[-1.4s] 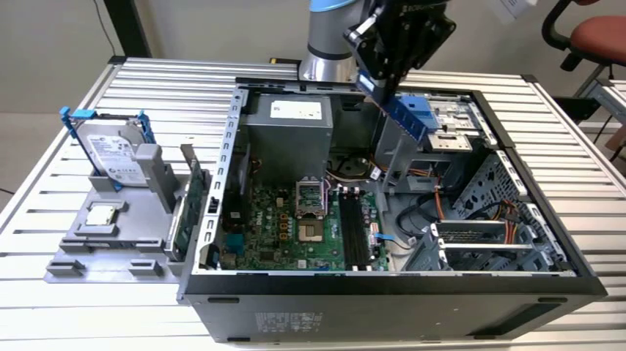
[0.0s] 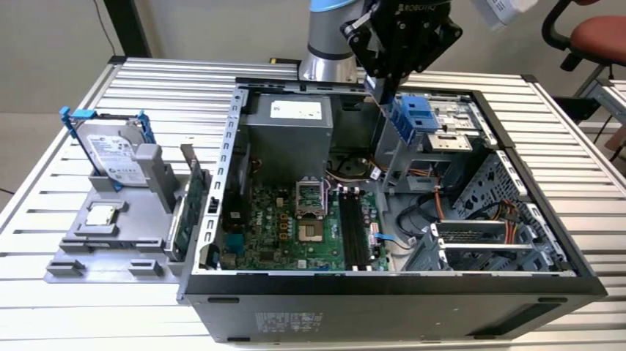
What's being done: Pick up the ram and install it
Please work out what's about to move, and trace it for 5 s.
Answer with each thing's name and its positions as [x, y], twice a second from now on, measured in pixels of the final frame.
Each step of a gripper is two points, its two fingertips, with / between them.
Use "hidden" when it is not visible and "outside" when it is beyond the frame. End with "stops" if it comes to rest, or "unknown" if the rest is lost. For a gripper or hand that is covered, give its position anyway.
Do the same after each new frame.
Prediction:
blue RAM stick: [387, 105] [387, 106] [387, 106] [387, 107] [390, 108] [394, 109] [398, 110] [398, 113] [399, 116] [399, 119] [399, 123]
gripper: [382, 100]/[382, 100] [383, 100]/[383, 100] [383, 100]/[383, 100] [383, 100]/[383, 100] [384, 100]/[384, 100] [390, 101]/[390, 101] [394, 103]/[394, 103] [394, 106]/[394, 106] [394, 108]/[394, 108] [394, 111]/[394, 111] [395, 114]/[395, 114]

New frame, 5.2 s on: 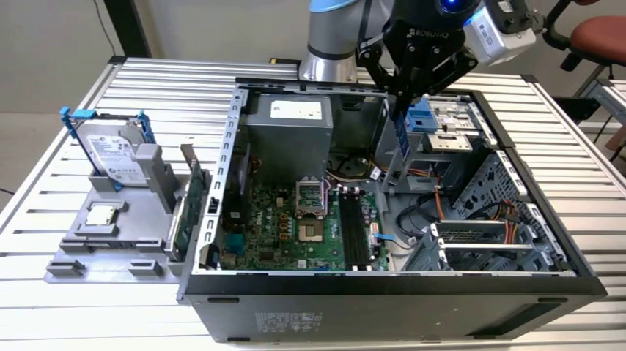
blue RAM stick: [399, 124] [398, 126] [397, 129] [395, 131] [394, 136] [392, 142] [391, 147] [389, 153] [387, 159] [385, 165] [384, 171]
gripper: [396, 116]/[396, 116] [396, 118]/[396, 118] [393, 119]/[393, 119] [392, 122]/[392, 122] [391, 126]/[391, 126] [389, 130]/[389, 130] [388, 135]/[388, 135] [386, 140]/[386, 140] [385, 146]/[385, 146] [384, 153]/[384, 153] [383, 160]/[383, 160]

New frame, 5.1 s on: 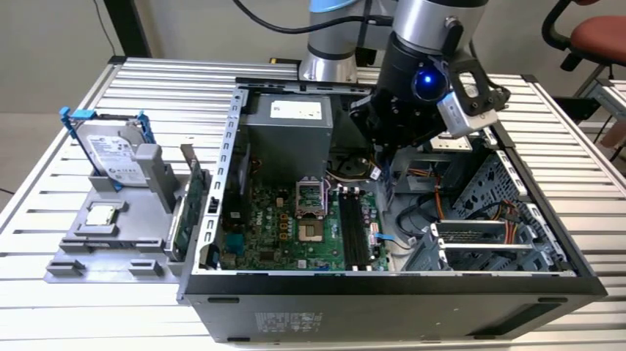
blue RAM stick: [383, 173] [382, 179] [381, 185] [380, 191] [379, 196] [378, 200] [376, 205] [374, 210] [372, 214] [370, 217] [369, 220]
gripper: [383, 161]/[383, 161] [382, 167]/[382, 167] [381, 172]/[381, 172] [380, 179]/[380, 179] [379, 184]/[379, 184] [377, 188]/[377, 188] [375, 192]/[375, 192] [372, 197]/[372, 197] [371, 203]/[371, 203] [370, 209]/[370, 209] [369, 213]/[369, 213]

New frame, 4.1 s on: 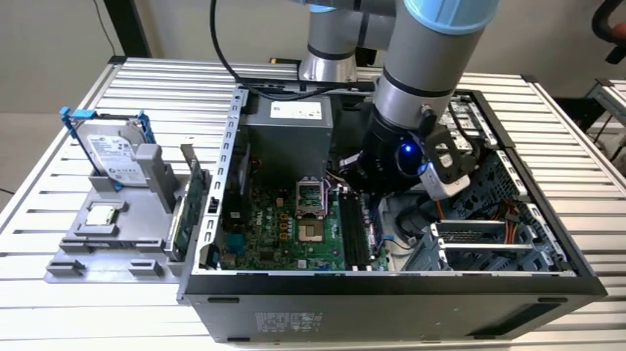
blue RAM stick: [372, 214] [370, 218] [369, 221] [368, 223] stops
gripper: [371, 204]/[371, 204] [370, 210]/[370, 210] [368, 213]/[368, 213] [367, 214]/[367, 214] stops

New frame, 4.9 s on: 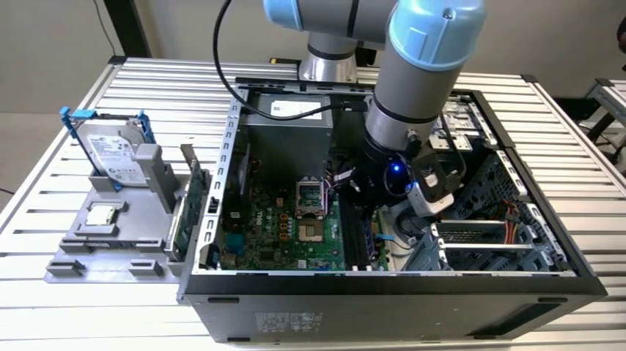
gripper: [364, 216]/[364, 216] [363, 216]/[363, 216] [362, 218]/[362, 218] [362, 218]/[362, 218] [390, 214]/[338, 213] [392, 207]/[339, 206] [396, 199]/[341, 197] [367, 203]/[367, 203] stops

